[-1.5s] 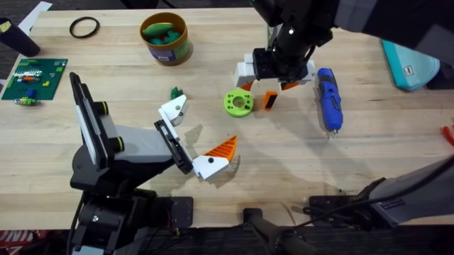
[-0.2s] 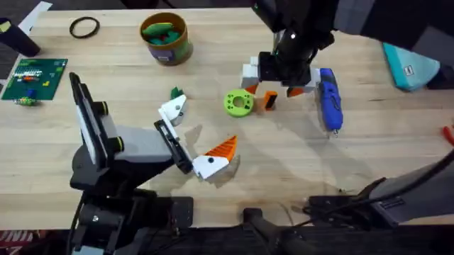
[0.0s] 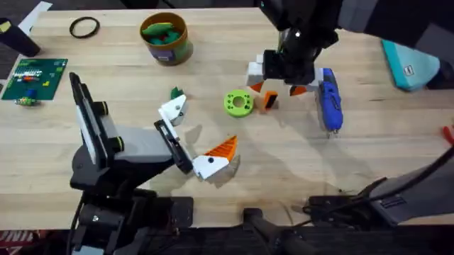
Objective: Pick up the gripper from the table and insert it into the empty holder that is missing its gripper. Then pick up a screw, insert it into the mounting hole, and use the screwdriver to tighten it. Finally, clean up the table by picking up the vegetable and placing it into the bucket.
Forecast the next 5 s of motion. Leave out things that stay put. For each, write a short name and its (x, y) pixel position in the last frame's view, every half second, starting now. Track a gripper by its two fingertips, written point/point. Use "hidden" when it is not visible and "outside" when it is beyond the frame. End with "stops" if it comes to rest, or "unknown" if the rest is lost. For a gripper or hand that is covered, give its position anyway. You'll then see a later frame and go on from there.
orange gripper finger with black pad: (270, 100) (270, 100) (270, 100) (270, 101) (272, 93) (279, 74) (277, 57) (262, 49) (245, 66) (236, 82) (230, 94)
robot's right gripper: (258, 89)/(289, 92) (259, 97)/(286, 99) (264, 97)/(279, 98) (271, 98)/(271, 98) (272, 96)/(272, 96) (286, 71)/(286, 71) (291, 50)/(291, 50) (270, 43)/(270, 43) (252, 72)/(252, 72) (247, 86)/(247, 86) (247, 87)/(247, 87)

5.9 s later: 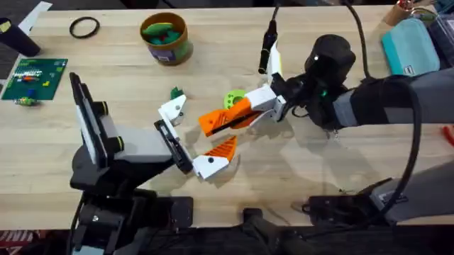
orange gripper finger with black pad: (216, 122) (214, 118) (212, 115) (214, 119) (216, 122) (212, 125) (207, 130) (204, 126) (200, 123) (198, 119) (195, 115)
robot's left gripper: (212, 105)/(236, 136) (212, 105)/(236, 136) (214, 107)/(237, 140) (217, 110)/(238, 143) (217, 111)/(239, 145) (218, 111)/(239, 146) (218, 111)/(239, 146) (218, 111)/(239, 146) (218, 111)/(239, 146) (218, 111)/(239, 145) (215, 108)/(237, 141)
robot's right gripper: (229, 119)/(229, 119) (226, 112)/(226, 112) (226, 112)/(226, 112) (227, 116)/(227, 116) (229, 119)/(229, 119) (224, 127)/(224, 127) (220, 126)/(220, 126) (215, 123)/(215, 123) (214, 120)/(214, 120) (211, 115)/(211, 115) (206, 110)/(206, 110)

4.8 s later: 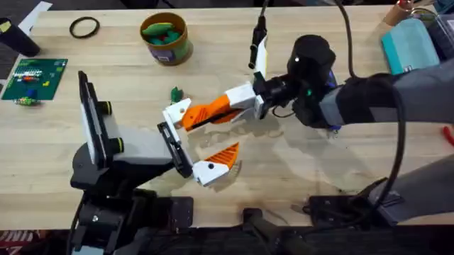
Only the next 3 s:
orange gripper finger with black pad: (197, 117) (192, 113) (188, 111) (188, 110) (191, 112) (195, 113) (195, 113)
robot's right gripper: (209, 114)/(209, 114) (205, 109)/(205, 109) (197, 105)/(197, 105) (196, 105)/(196, 105) (189, 97)/(196, 113) (186, 93)/(196, 113) (212, 59)/(224, 79)

